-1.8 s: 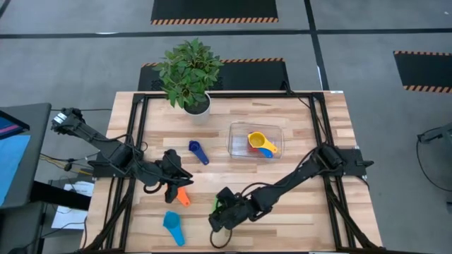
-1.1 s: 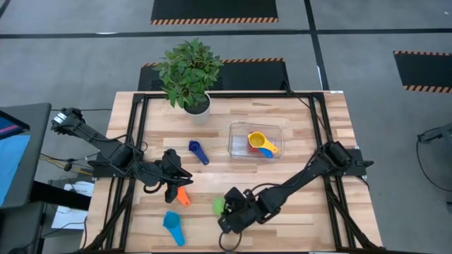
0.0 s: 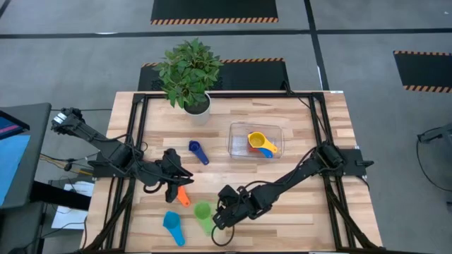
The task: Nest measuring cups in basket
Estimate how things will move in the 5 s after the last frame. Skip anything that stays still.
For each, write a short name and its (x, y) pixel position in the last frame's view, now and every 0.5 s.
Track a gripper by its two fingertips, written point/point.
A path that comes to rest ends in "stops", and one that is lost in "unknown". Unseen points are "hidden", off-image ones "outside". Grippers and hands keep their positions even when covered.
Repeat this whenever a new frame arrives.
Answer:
green measuring cup: (205, 217) (199, 216) (198, 215) (202, 215) (228, 205) (234, 202) (234, 202) (235, 201) (235, 199) (236, 198) (237, 195)
robot's left gripper: (193, 176)/(194, 181) (192, 179)/(192, 184) (181, 209)/(181, 214) (190, 216)/(191, 221) (207, 208)/(208, 213) (184, 217)/(185, 223) (198, 218)/(199, 224) (221, 199)/(221, 204) (216, 204)/(217, 209) (230, 213)/(230, 218) (226, 188)/(226, 193)
robot's right gripper: (216, 211)/(221, 205) (205, 214)/(211, 209) (220, 213)/(223, 205) (266, 194)/(269, 188) (272, 200)/(274, 194) (265, 204)/(267, 199) (250, 195)/(252, 191) (256, 210)/(258, 206) (266, 214)/(268, 209) stops

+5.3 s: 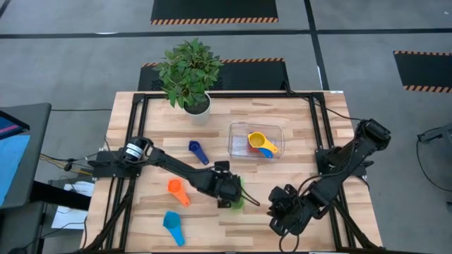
green measuring cup: (237, 195) (238, 196) (239, 197) (239, 197) hidden hidden (239, 194) (241, 182) (258, 157) (264, 144) (261, 143)
robot's left gripper: (231, 180)/(231, 185) (234, 184)/(234, 185) (211, 195)/(211, 196) (182, 220)/(183, 221) (178, 218)/(179, 219) (177, 220)/(177, 222) (177, 220)/(177, 221) (179, 218)/(179, 219) (177, 206)/(177, 207) (173, 197)/(173, 198) (172, 198)/(172, 198)
robot's right gripper: (267, 215)/(269, 210) (267, 215)/(269, 211) (258, 219)/(258, 212) (243, 206)/(242, 200) (232, 203)/(230, 197) (230, 197)/(227, 189) (233, 196)/(231, 189) (232, 188)/(232, 188) (266, 138)/(266, 138) (257, 132)/(257, 132) (259, 136)/(259, 135)

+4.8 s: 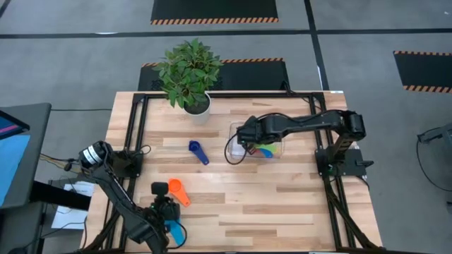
light blue measuring cup: (174, 226) (174, 226) (174, 226) (174, 226) (174, 226) (174, 226) (187, 222) (209, 215) (232, 201) (256, 159) (261, 148)
robot's left gripper: (172, 199)/(172, 199) (171, 197)/(171, 197) (171, 197)/(171, 197) (171, 189)/(171, 189) (174, 203)/(174, 203) (173, 204)/(172, 211) (175, 212)/(172, 221) (175, 216)/(175, 217) (237, 171)/(237, 171) (258, 142)/(258, 142) (256, 133)/(256, 133)
robot's right gripper: (258, 133)/(258, 133) (260, 134)/(260, 134) (260, 135)/(262, 132) (250, 135)/(254, 130) (252, 185)/(254, 180) (261, 233)/(264, 227) (263, 239)/(266, 234) (265, 244)/(268, 238) outside/(282, 250) (273, 247)/(276, 242) (257, 232)/(261, 229)

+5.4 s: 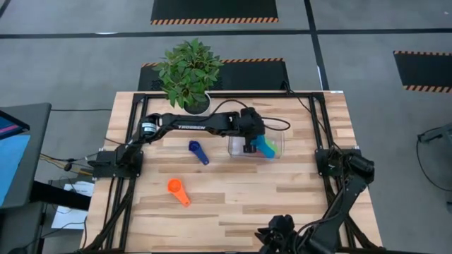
green measuring cup: (262, 143) (262, 143) (262, 143) (260, 143) (258, 143) (252, 143) (248, 142) (248, 142) (247, 143) (246, 146) (244, 148)
light blue measuring cup: (262, 145) (262, 144) (261, 144) (261, 145) (259, 146) (252, 147) (247, 146) (246, 146) (246, 147) (245, 149) (243, 150)
yellow measuring cup: (261, 142) (261, 142) (261, 142) (260, 143) (258, 143) (252, 143) (247, 143) (247, 143) (246, 144) (245, 147) (243, 149)
royal blue measuring cup: (260, 146) (260, 146) (260, 146) (260, 146) (258, 146) (252, 147) (247, 147) (246, 147) (246, 148) (245, 150) (243, 151)
red measuring cup: (256, 146) (256, 146) (256, 146) (256, 147) (254, 148) (247, 149) (242, 149) (241, 149) (241, 150) (241, 151) hidden
robot's left gripper: (259, 132)/(259, 132) (259, 132)/(259, 134) (258, 130)/(258, 133) (251, 142)/(251, 145) (256, 141)/(256, 145) (244, 143)/(243, 146) (254, 136)/(254, 139) (257, 131)/(257, 135) (256, 131)/(256, 135) (256, 139)/(256, 143) (260, 147)/(260, 151)
robot's right gripper: (254, 234)/(258, 230) (255, 236)/(258, 232) (255, 238)/(258, 233) (257, 240)/(260, 236) (257, 242)/(260, 237) (258, 244)/(261, 239) stops

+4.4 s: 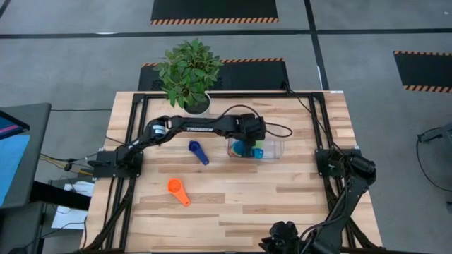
orange measuring cup: (178, 191) (178, 191) (178, 191) (178, 191) (178, 191) (178, 191) (178, 191) (178, 190) (200, 176) (236, 153) (245, 152)
robot's left gripper: (255, 136)/(255, 140) (256, 148)/(256, 152) (246, 152)/(246, 156) (205, 169)/(204, 174) (173, 181)/(173, 185) (169, 183)/(167, 191) (173, 187)/(171, 196) (173, 188)/(171, 197) (199, 183)/(199, 183) (238, 157)/(238, 157) (240, 157)/(240, 157)
robot's right gripper: (259, 245)/(261, 241) (260, 246)/(263, 241) (262, 244)/(265, 240) (260, 218)/(263, 214) (259, 209)/(262, 205) (251, 196)/(255, 192) (252, 197)/(255, 193) (252, 198)/(256, 193) (261, 197)/(265, 193) (273, 209)/(276, 204) (273, 209)/(276, 204)

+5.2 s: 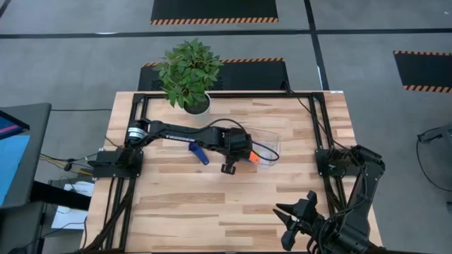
navy measuring cup: (198, 152) (198, 152) (198, 152) (198, 152) (198, 152) (198, 152) (197, 152) (197, 152) (198, 156) (209, 157) (236, 148)
robot's left gripper: (240, 154)/(240, 154) (234, 154)/(233, 156) (238, 149)/(237, 153) (202, 158)/(200, 161) (187, 156)/(186, 160) (192, 147)/(192, 152) (192, 147)/(190, 156) (196, 147)/(195, 156) (194, 154)/(194, 156) (202, 162)/(202, 162) (243, 146)/(243, 147)

